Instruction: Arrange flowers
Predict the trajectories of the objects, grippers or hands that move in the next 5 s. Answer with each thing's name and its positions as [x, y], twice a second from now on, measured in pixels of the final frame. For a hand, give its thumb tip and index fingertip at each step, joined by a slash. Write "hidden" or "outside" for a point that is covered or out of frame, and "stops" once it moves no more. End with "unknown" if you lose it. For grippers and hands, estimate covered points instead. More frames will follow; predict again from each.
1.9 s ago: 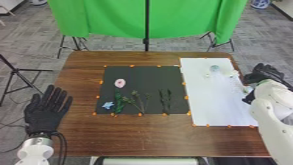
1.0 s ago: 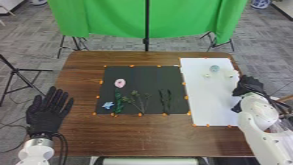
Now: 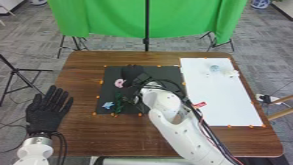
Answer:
pale blue flower: hidden hidden hidden hidden [111, 98] [109, 98] [109, 99] [109, 99] [110, 98] [113, 90] hidden
right robot hand: [124, 85]/[123, 78] [123, 88]/[122, 80] [121, 90]/[120, 81] [118, 93]/[117, 83] [115, 95]/[113, 87] [109, 96]/[105, 90] [107, 96]/[103, 91] [108, 97]/[104, 91] [109, 96]/[105, 88] [113, 90]/[109, 82] [121, 91]/[118, 82]

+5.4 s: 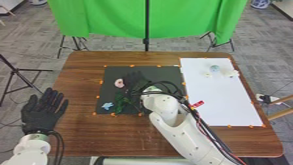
small white flower with dark centre: [206, 75] [206, 75] [206, 75] hidden hidden hidden hidden hidden [144, 93] stops
left robot hand: [33, 96]/[49, 88] [34, 95]/[49, 89] [30, 95]/[47, 87] [30, 96]/[45, 88] [29, 98]/[44, 90] [28, 99]/[43, 90] [27, 99]/[42, 91] [26, 100]/[41, 91] [26, 100]/[41, 92] [27, 102]/[42, 95] [29, 101]/[44, 94]
right robot hand: [127, 92]/[125, 82] [128, 92]/[126, 81] [139, 71]/[147, 60] [164, 76]/[169, 66] [188, 81]/[191, 73] [195, 86]/[196, 78] [175, 90]/[175, 82] [154, 94]/[154, 86] [143, 96]/[142, 87] [144, 96]/[143, 82] [175, 87]/[176, 72]

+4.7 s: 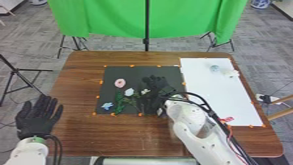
large cream flower: [231, 73] [231, 73] [231, 73] hidden hidden [199, 57] [190, 65] [175, 77] [166, 85] [167, 87] [168, 88]
left robot hand: [27, 102]/[43, 95] [29, 100]/[45, 93] [33, 100]/[48, 92] [38, 101]/[52, 94] [38, 101]/[53, 94] [36, 101]/[51, 94] [35, 100]/[50, 93] [37, 97]/[52, 91] stops
right robot hand: [145, 95]/[143, 80] [195, 82]/[198, 66] [224, 74]/[228, 60] [223, 79]/[225, 66] [225, 82]/[228, 72] [209, 70]/[211, 61] [188, 69]/[189, 60] [173, 80]/[172, 71] [164, 86]/[162, 76] [166, 83]/[165, 69] [182, 70]/[183, 56]

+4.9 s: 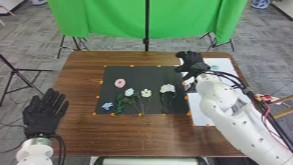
round teal flower: [215, 69] hidden hidden hidden [194, 79] [186, 96] [180, 97] [180, 100] stops
left robot hand: [36, 97]/[51, 89] [37, 96]/[52, 88] [35, 98]/[50, 90] [34, 99]/[49, 91] [36, 96]/[51, 88] [41, 94]/[56, 86] [41, 94]/[56, 87] [39, 94]/[54, 87] [32, 81]/[48, 74] [22, 71]/[38, 63] [10, 65]/[28, 55]
right robot hand: [175, 70]/[176, 55] [211, 71]/[209, 59] [208, 74]/[209, 64] [204, 76]/[207, 69] [192, 82]/[194, 75] [182, 100]/[183, 92] [177, 100]/[176, 91] [173, 91]/[178, 77] [202, 68]/[202, 53] [202, 61]/[204, 46] [193, 60]/[198, 45]

